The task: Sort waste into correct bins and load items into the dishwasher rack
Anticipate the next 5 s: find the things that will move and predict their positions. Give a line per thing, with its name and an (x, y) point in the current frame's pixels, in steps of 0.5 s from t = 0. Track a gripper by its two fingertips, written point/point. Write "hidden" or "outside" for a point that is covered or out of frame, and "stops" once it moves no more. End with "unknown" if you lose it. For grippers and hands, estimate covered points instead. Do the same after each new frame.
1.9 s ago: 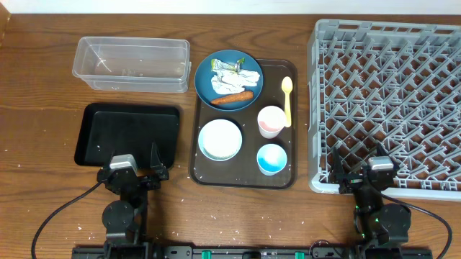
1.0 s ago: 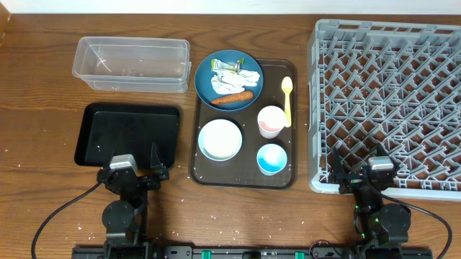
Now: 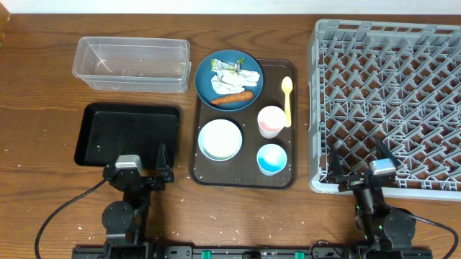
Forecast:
crumpled white napkin: (235, 81) (235, 81) (235, 81) (235, 81) (235, 81) (235, 81) (235, 81) (235, 81) (233, 81) (231, 70) (229, 68)
robot's left gripper: (124, 147)/(162, 145) (126, 125)/(166, 128) (144, 77)/(184, 85) (177, 60)/(214, 69) (213, 45)/(248, 55) (216, 62)/(248, 63) (209, 77)/(240, 76) (214, 86)/(234, 85) (223, 85)/(226, 84) (222, 72)/(223, 72) (219, 71)/(220, 71)
robot's right gripper: (331, 146)/(372, 138) (333, 149)/(377, 137) (333, 133)/(375, 122) (324, 109)/(362, 100) (317, 112)/(352, 102) (316, 118)/(350, 109) stops

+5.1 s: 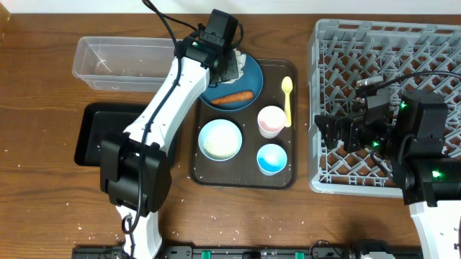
crumpled white napkin: (229, 68) (229, 70) (224, 66) hidden hidden (160, 46) (162, 73) stops
robot's left gripper: (219, 71)/(220, 71) (217, 75)/(218, 74) (212, 73)/(213, 73) (216, 80)/(217, 79) (211, 71)/(212, 71) (147, 53)/(149, 52) (137, 55)/(162, 48) (206, 41)/(235, 45) (206, 50)/(234, 54) (212, 60)/(233, 64) (223, 63)/(224, 63)

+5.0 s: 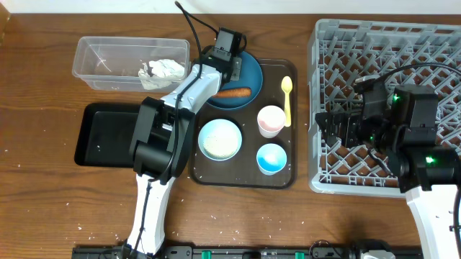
orange carrot: (230, 93) (230, 93) (230, 93) (230, 93) (230, 93) (230, 93) (230, 93) (232, 91) (233, 88) (231, 78) (188, 78)
robot's left gripper: (223, 63)/(224, 63) (218, 52)/(219, 52) (164, 50)/(165, 50) (146, 63)/(168, 57) (192, 68)/(217, 72) (212, 87)/(235, 80) (217, 92)/(236, 82) (222, 96)/(242, 86) (232, 91)/(239, 87) (228, 83)/(232, 81) (197, 66)/(204, 64)

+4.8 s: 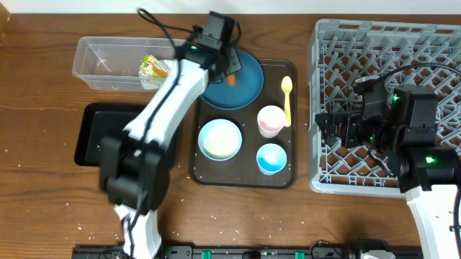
orange carrot: (225, 67) (134, 94) (124, 137) (135, 153) (135, 146) hidden (135, 144) stops
robot's left gripper: (222, 64)/(227, 61) (130, 88)/(136, 84) (121, 139)/(124, 134) (133, 158)/(136, 151) (129, 143)/(135, 130) (162, 113)/(183, 105) (203, 122)/(226, 125) (222, 138)/(241, 150) (226, 144)/(237, 151) (225, 144)/(233, 149) (223, 141)/(230, 145)

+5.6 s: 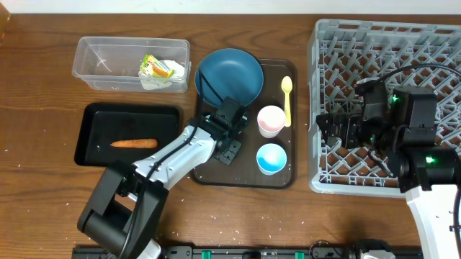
light blue bowl: hidden hidden hidden hidden (214, 139) (214, 139) (213, 137) (207, 128) (170, 124) (147, 121) (143, 120)
white rice: hidden hidden hidden hidden hidden hidden hidden (204, 127) (167, 126) (140, 126) (134, 126)
robot's left gripper: (218, 145)/(228, 152) (224, 145)/(225, 145) (224, 144)/(224, 144) (220, 142)/(228, 144) (220, 143)/(228, 146) (221, 145)/(229, 147) (226, 145)/(227, 145) (229, 128)/(230, 128) (183, 113)/(184, 113) (148, 109)/(148, 109) (142, 109)/(142, 108)

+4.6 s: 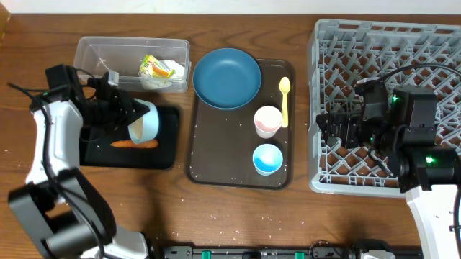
light blue bowl: (143, 121) (143, 119) (136, 118) (129, 116) (126, 115) (130, 119) (124, 134) (126, 125) (150, 118) (180, 123) (206, 135)
white rice: (136, 126) (134, 126) (130, 133) (125, 141) stops
robot's left gripper: (147, 110)/(148, 110) (140, 107)/(140, 107) (126, 109)/(126, 109) (115, 106)/(115, 105) (114, 104)/(114, 104) (117, 108)/(117, 107) (116, 121)/(116, 120) (116, 113)/(116, 113) (139, 100)/(138, 99) (209, 131)/(210, 131) (236, 146)/(236, 146)

